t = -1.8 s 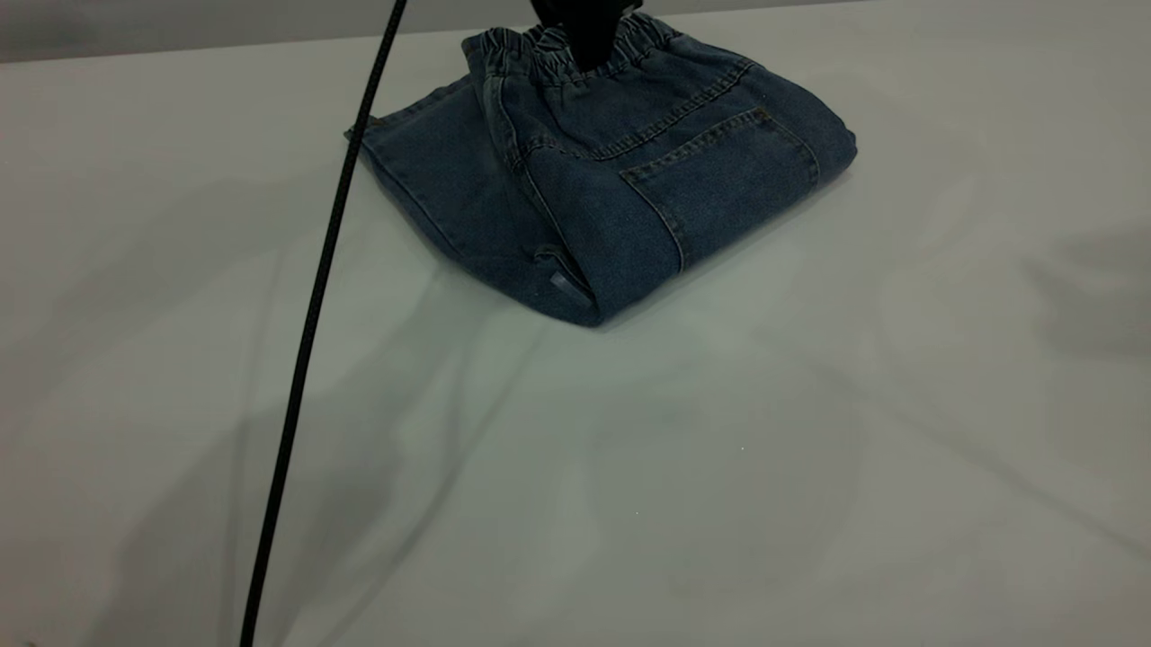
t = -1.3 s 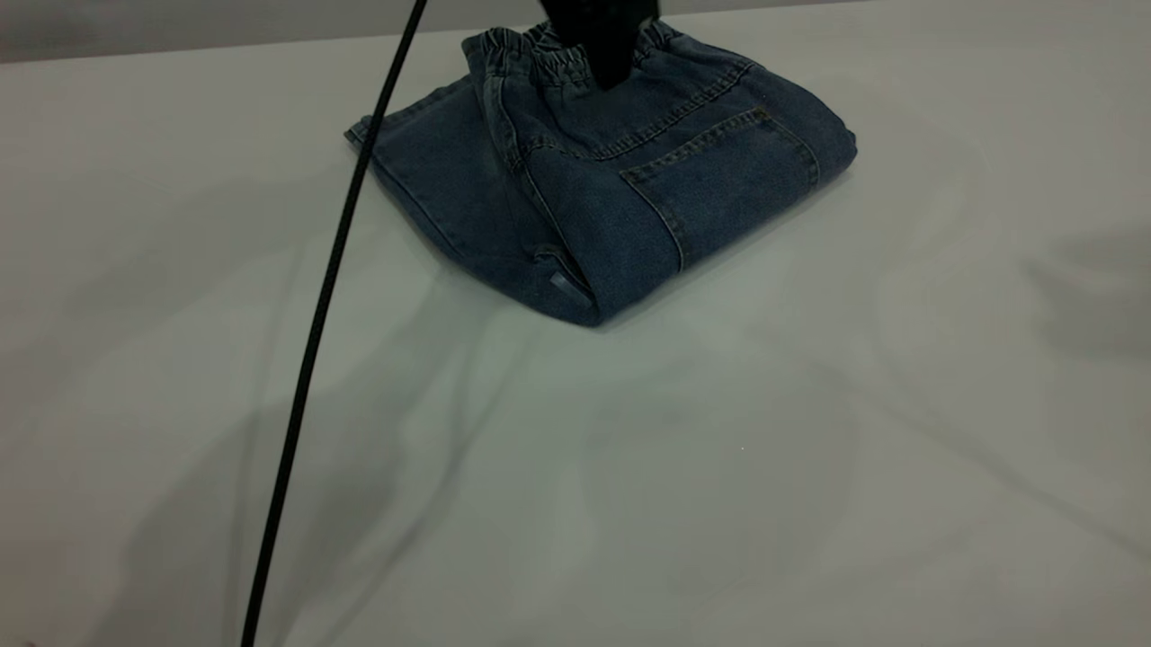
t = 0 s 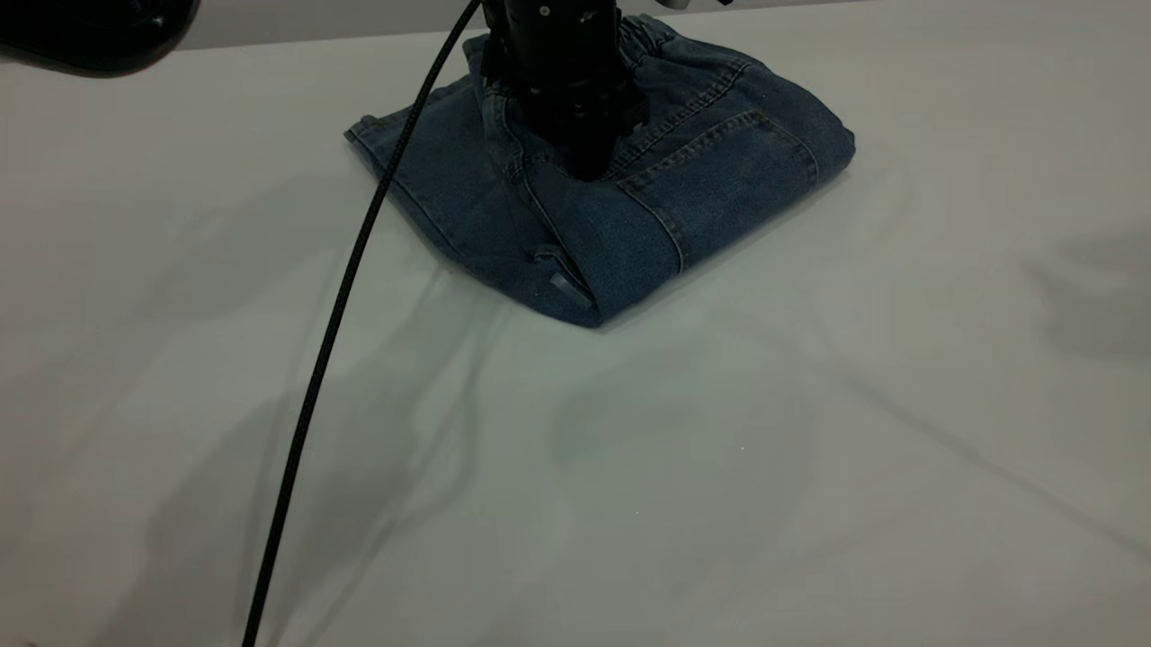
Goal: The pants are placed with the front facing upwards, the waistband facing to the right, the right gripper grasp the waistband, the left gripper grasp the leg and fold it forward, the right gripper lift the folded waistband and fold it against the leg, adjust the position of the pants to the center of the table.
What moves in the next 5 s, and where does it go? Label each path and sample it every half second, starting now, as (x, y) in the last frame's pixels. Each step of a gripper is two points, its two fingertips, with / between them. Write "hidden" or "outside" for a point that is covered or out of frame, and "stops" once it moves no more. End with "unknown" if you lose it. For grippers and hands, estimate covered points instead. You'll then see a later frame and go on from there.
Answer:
folded blue denim pants: (602, 165) (602, 165) (600, 168) (592, 178) (570, 201) (570, 201) (568, 203) (566, 206) (537, 222) (488, 249) (486, 250)
left gripper: (554, 140)/(588, 180) (559, 136)/(601, 174) (558, 141)/(605, 177) (537, 177)/(580, 211) (500, 167)/(552, 201) (505, 155)/(533, 194) (510, 164)/(532, 203) (515, 179)/(536, 215) (490, 204)/(526, 235) (439, 238)/(506, 260) (452, 168)/(525, 188)

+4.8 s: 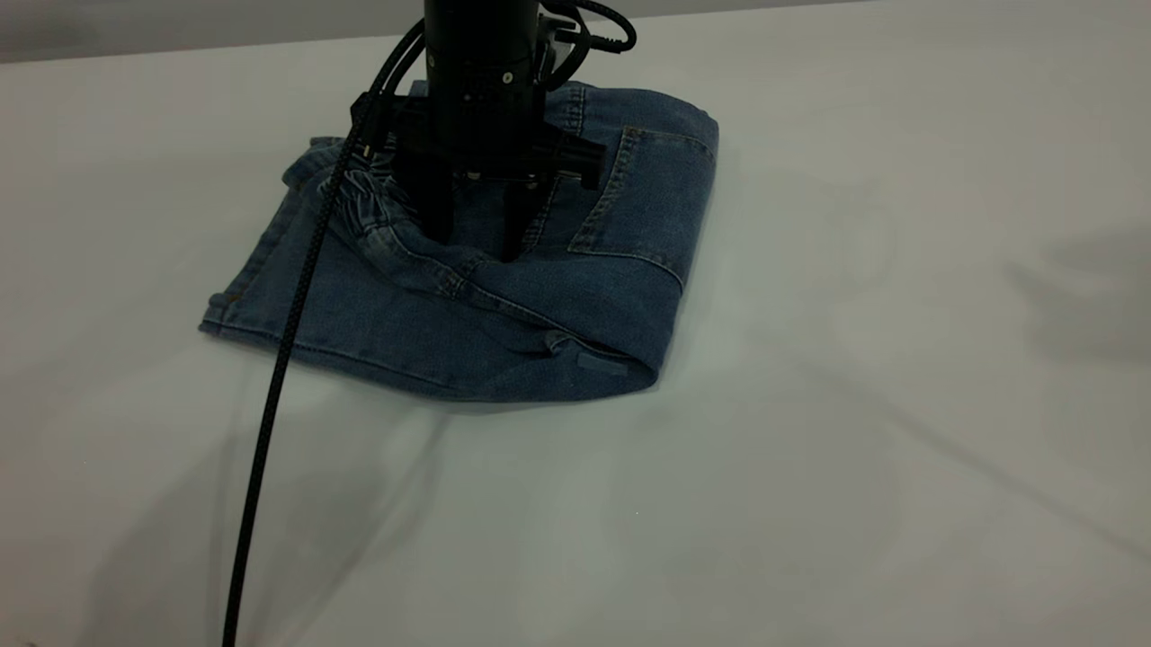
left gripper: (439, 241)/(511, 261) (467, 89)/(540, 109) outside outside outside outside outside outside outside outside outside

